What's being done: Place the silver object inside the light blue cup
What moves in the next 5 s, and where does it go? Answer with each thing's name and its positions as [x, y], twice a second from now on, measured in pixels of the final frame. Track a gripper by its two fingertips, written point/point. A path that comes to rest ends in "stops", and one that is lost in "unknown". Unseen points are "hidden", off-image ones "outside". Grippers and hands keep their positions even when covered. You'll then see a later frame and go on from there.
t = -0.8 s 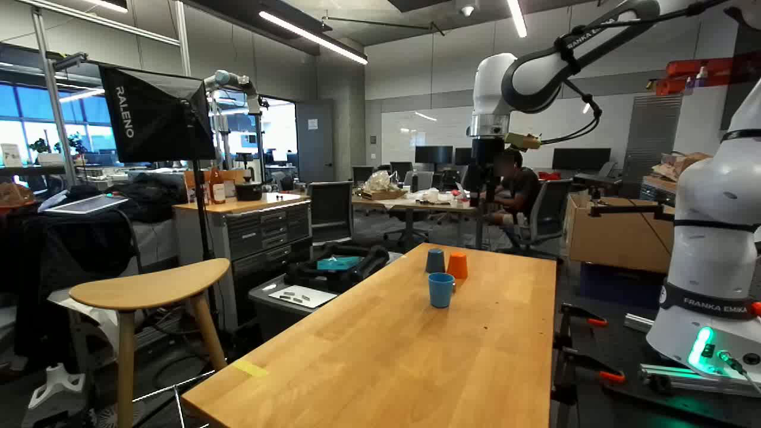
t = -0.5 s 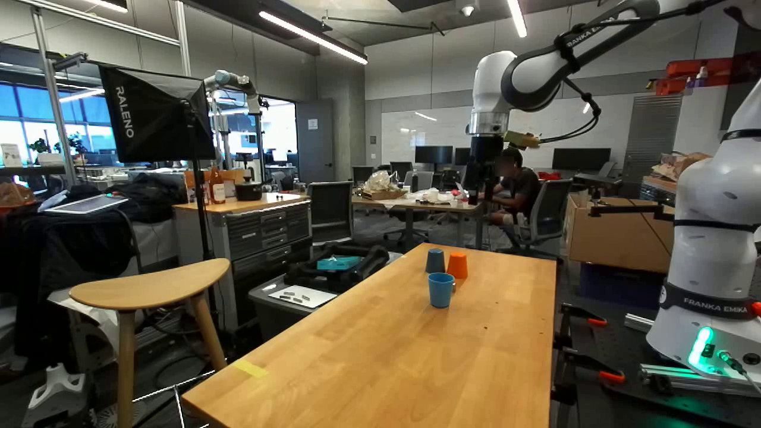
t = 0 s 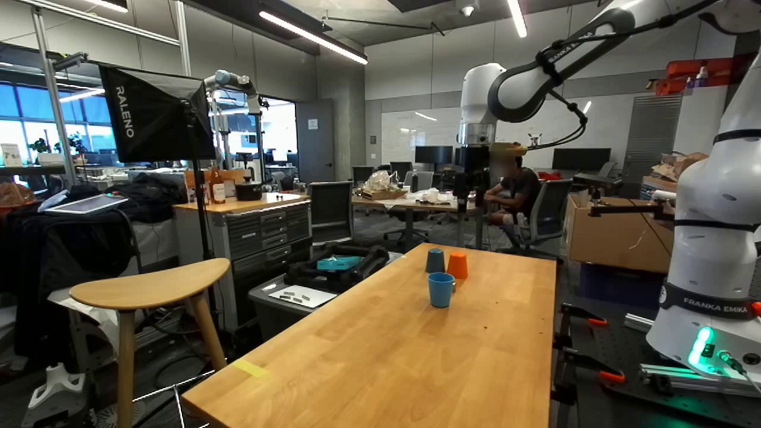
small silver object: [452, 285] [452, 285] [452, 285] [452, 285] [452, 285] [452, 285] [445, 273] [436, 258] [436, 260] [440, 275] hidden
gripper: [478, 207]/[463, 213] [459, 234]/[441, 242] [462, 248]/[442, 257] [464, 261]/[443, 270] [465, 275]/[444, 285] [459, 285]/[446, 290] [456, 286]/[449, 288] [440, 260]/[432, 262] [443, 264]/[435, 265] [448, 276]/[441, 278] [448, 278]/[437, 280]

